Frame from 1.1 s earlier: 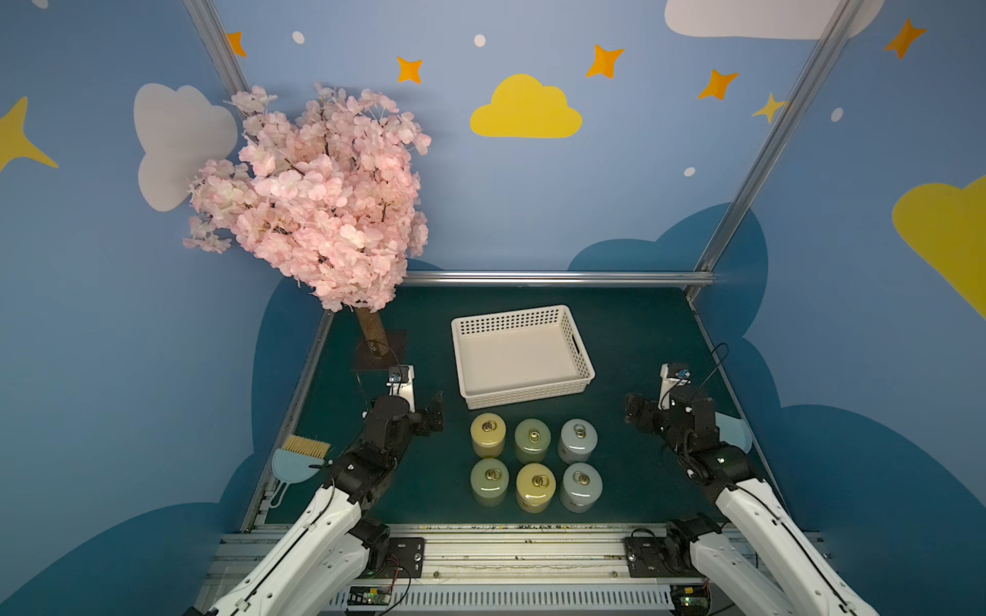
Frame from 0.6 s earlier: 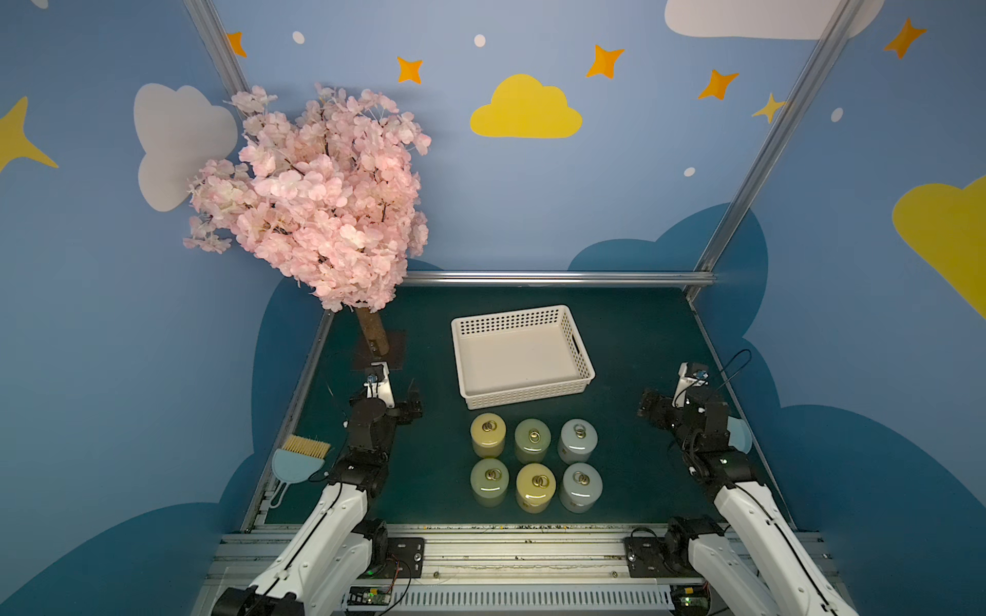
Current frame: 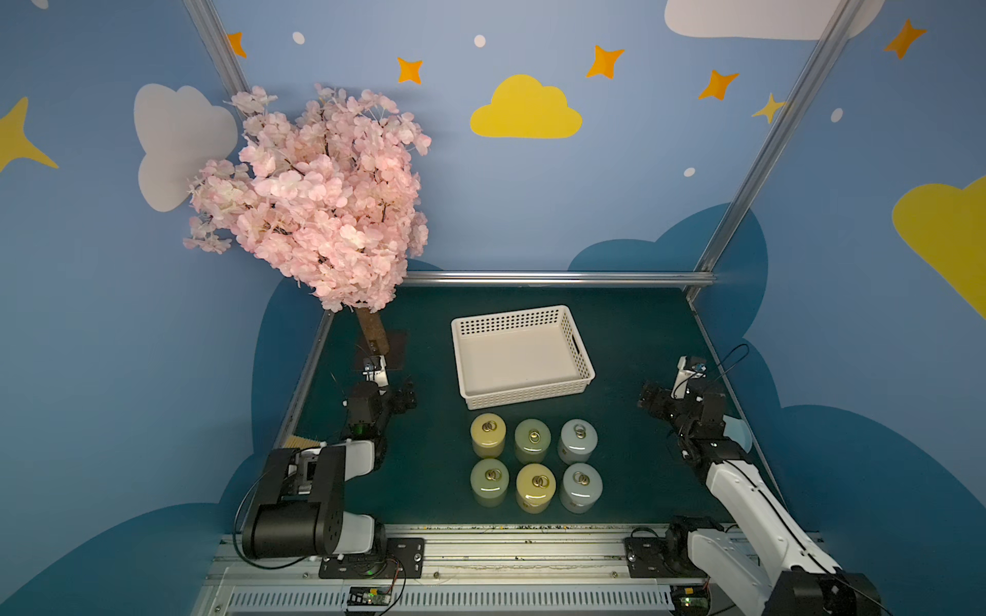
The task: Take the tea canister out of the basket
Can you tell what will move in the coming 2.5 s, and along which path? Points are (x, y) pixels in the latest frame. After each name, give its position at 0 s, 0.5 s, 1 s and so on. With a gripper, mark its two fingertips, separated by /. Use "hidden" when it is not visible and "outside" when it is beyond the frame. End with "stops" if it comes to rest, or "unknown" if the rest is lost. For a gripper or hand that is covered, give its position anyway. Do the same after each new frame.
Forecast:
robot's right gripper: (645, 381)/(682, 390) (639, 378)/(677, 383) (632, 380)/(667, 383) (627, 377)/(661, 378) stops

